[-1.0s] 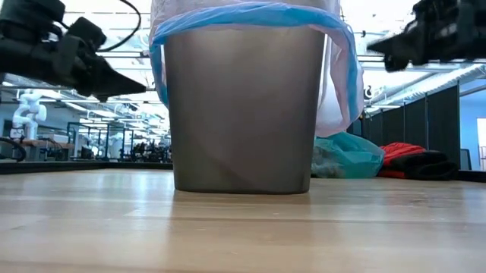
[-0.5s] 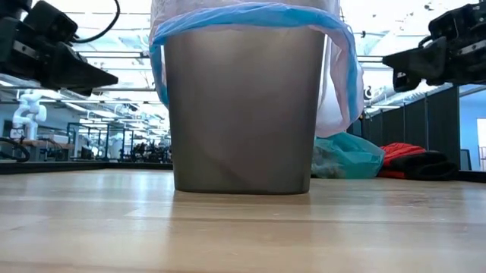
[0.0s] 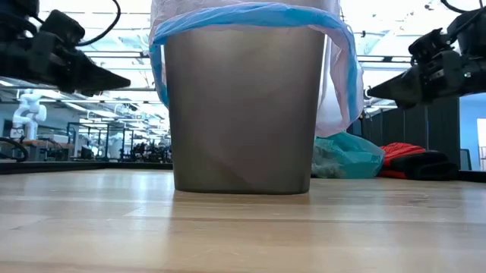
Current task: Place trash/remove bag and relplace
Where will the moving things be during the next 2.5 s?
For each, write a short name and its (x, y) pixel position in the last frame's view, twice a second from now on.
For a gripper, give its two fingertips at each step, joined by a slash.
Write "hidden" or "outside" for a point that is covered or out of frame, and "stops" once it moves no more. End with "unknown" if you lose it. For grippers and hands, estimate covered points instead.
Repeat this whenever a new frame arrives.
robot's right gripper: (367, 95)/(367, 95) (370, 79)/(370, 79) (368, 92)/(368, 92) stops

